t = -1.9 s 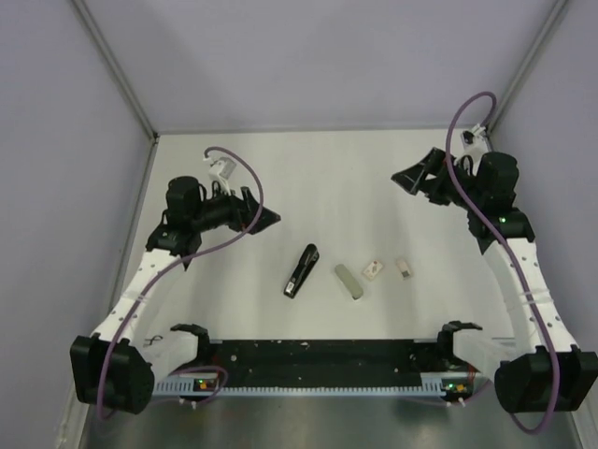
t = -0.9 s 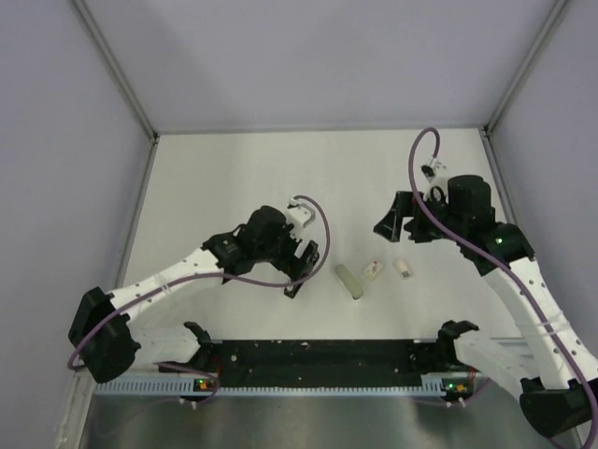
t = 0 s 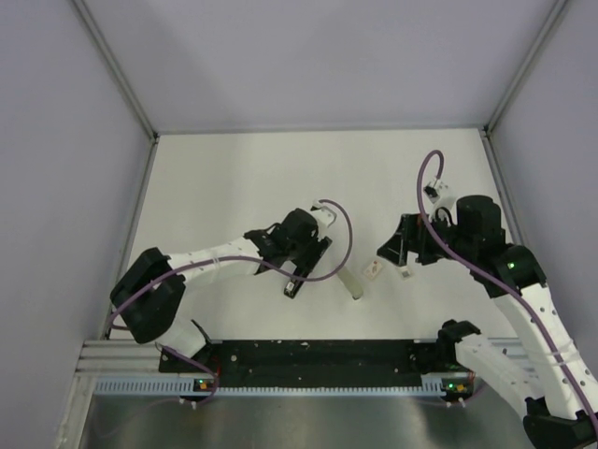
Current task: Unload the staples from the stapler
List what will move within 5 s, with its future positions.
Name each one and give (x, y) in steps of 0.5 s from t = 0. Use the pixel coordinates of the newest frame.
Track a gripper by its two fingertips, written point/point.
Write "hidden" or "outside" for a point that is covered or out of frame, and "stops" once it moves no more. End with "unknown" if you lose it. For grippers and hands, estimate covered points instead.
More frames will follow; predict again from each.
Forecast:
black stapler: (301, 270) (301, 270) (299, 269) (300, 273) (312, 276) (312, 297) (310, 303) (310, 302) (312, 298) (311, 293) (313, 286)
robot's left gripper: (301, 248)/(317, 260) (302, 250)/(316, 260) (301, 249)/(309, 256) (305, 253)/(312, 261) (311, 259)/(316, 268) (309, 278)/(310, 290) (306, 284)/(306, 297) (304, 284)/(304, 297) (305, 280)/(305, 294) (304, 275)/(305, 288) (313, 261)/(315, 274)
robot's right gripper: (378, 251)/(404, 246) (377, 252)/(403, 247) (376, 256)/(402, 251) (372, 256)/(397, 252) (364, 259)/(385, 248) (347, 294)/(354, 263) (326, 311)/(328, 276) (319, 307)/(322, 275) (319, 299)/(321, 282) (324, 296)/(325, 290) (333, 294)/(334, 289)

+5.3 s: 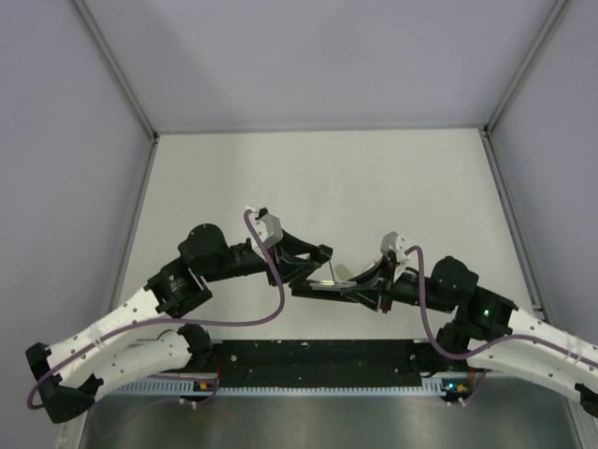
black stapler: (318, 280) (325, 269) (337, 279) (342, 291) (335, 303) (332, 310) (332, 309) (334, 307) (334, 301) (325, 288) (312, 275)
robot's left gripper: (316, 248)/(320, 260) (315, 227)/(321, 238) (295, 196)/(295, 196) (320, 208)/(322, 210) (328, 264)/(327, 282) (334, 279)/(326, 310) (341, 284)/(336, 310) (345, 297)/(343, 309) (343, 286)/(342, 297) (325, 257)/(328, 268) (294, 230)/(301, 236)
robot's right gripper: (341, 289)/(342, 284) (352, 285)/(354, 280) (355, 294)/(357, 290) (352, 296)/(354, 292) (346, 305)/(347, 300) (343, 311)/(344, 306) (343, 310)/(343, 305) (344, 308)/(345, 303) (349, 304)/(350, 299) (352, 299)/(353, 294) (344, 293)/(346, 289)

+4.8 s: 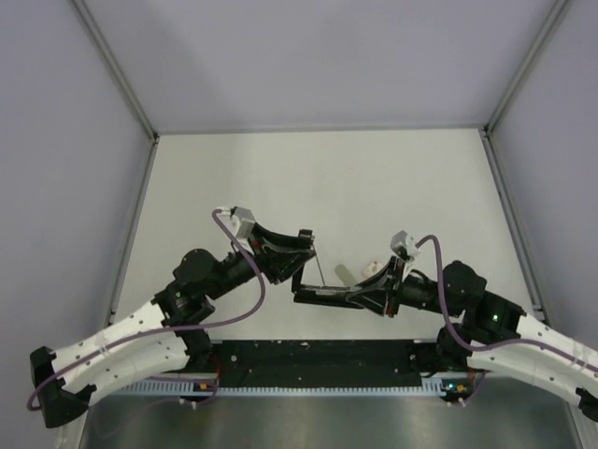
black stapler: (318, 280) (302, 267) (288, 260) (278, 257) (273, 254) (271, 249) (272, 244) (262, 232) (260, 231) (263, 238) (267, 241)
small strip of staples: hidden hidden hidden hidden hidden hidden hidden (297, 267) (290, 271) (281, 277) (277, 281)
robot's left gripper: (307, 239)/(313, 247) (273, 221)/(281, 224) (253, 214)/(260, 215) (249, 210)/(257, 210) (249, 206)/(257, 205) (244, 201)/(251, 200) (245, 196)/(252, 195) (225, 185)/(230, 184) (234, 187)/(241, 187) (246, 194)/(256, 195) (256, 198)/(267, 200)
robot's right gripper: (346, 295)/(348, 291) (340, 290)/(342, 286) (325, 282)/(327, 279) (316, 286)/(317, 283) (307, 291)/(309, 289) (304, 288)/(306, 285) (304, 285)/(306, 282) (313, 298)/(322, 290) (322, 291)/(334, 280) (312, 264)/(315, 262) (285, 256)/(286, 256)

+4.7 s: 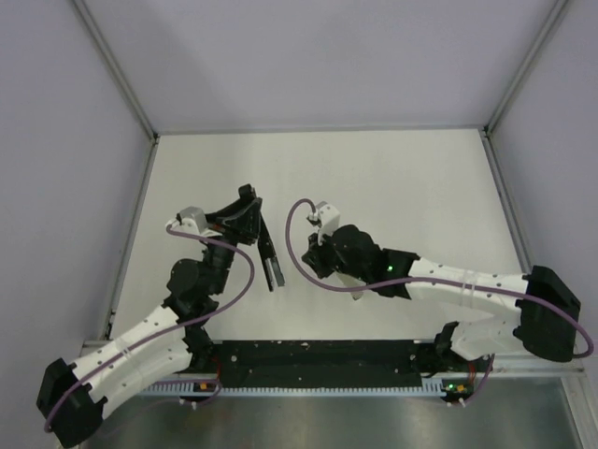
black stapler: (264, 240) (268, 241) (273, 232) (285, 224) (298, 219) (300, 211) (303, 208) (300, 213) (298, 219) stops
small strip of staples: (279, 279) (276, 282) (251, 316) (240, 330) stops
robot's left gripper: (248, 196)/(258, 197) (261, 200)/(272, 201) (284, 186)/(295, 191) (284, 182)/(296, 188) (280, 177)/(291, 179) (279, 172)/(290, 173) (284, 171)/(294, 173) (288, 177)/(297, 181) (287, 188)/(297, 194) (293, 207)/(302, 214) (294, 197)/(303, 203)
robot's right gripper: (303, 257)/(303, 257) (278, 256)/(279, 256) (271, 251)/(271, 251) (293, 244)/(293, 244) (339, 244)/(351, 238) (343, 253)/(358, 246) (338, 258)/(351, 251) (338, 259)/(351, 252) (339, 262)/(352, 255) (340, 264)/(352, 257) (341, 269)/(353, 262)

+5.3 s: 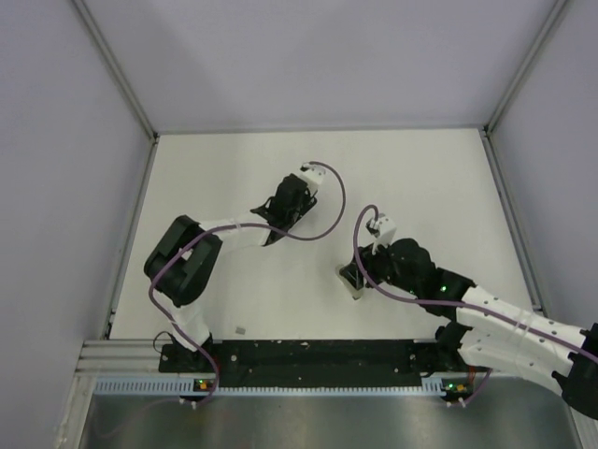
pale green stapler: (349, 282) (349, 282) (349, 282) (349, 282) (349, 282) (349, 282) hidden (320, 273) (313, 272) stops
robot's left gripper: (290, 193)/(299, 199) (293, 185)/(305, 191) (296, 195)/(310, 201) (303, 220)/(316, 227) (293, 255)/(304, 263) (285, 261)/(297, 269) (276, 263)/(288, 272) (273, 267)/(285, 275) (271, 277)/(283, 286) (278, 273)/(289, 287) (299, 268)/(309, 285)
robot's right gripper: (341, 270)/(354, 263) (338, 271)/(352, 263) (339, 266)/(356, 259) (350, 288)/(367, 280) (350, 302)/(367, 292) (345, 293)/(360, 285) (344, 285)/(351, 279) (331, 277)/(333, 269) (320, 277)/(321, 266) (325, 278)/(335, 250) (352, 265)/(379, 248)

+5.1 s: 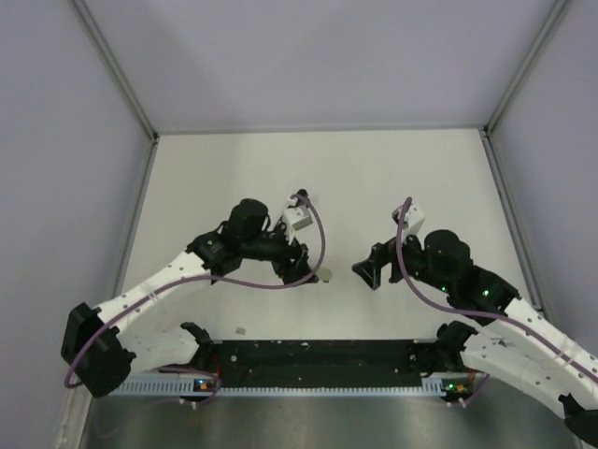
pale green stapler: (312, 271) (312, 271) (312, 271) (312, 271) (312, 273) (313, 276) (316, 270) (315, 270) (318, 267) (317, 267) (314, 251)
robot's left gripper: (307, 259)/(318, 279) (310, 259)/(315, 286) (313, 260)/(316, 287) (318, 259)/(320, 283) (319, 271)/(320, 278) (321, 267)/(323, 277) (315, 265)/(319, 274) (312, 261)/(317, 271) (314, 257)/(319, 267) (310, 256)/(316, 265) (302, 239)/(308, 248)
robot's right gripper: (353, 266)/(378, 250) (351, 281)/(373, 263) (352, 289)/(372, 271) (352, 293)/(371, 275) (352, 293)/(371, 275) (351, 289)/(372, 274) (349, 278)/(373, 269) (344, 269)/(355, 267) (340, 265)/(348, 264) (340, 265)/(343, 265) (344, 275)/(346, 275)

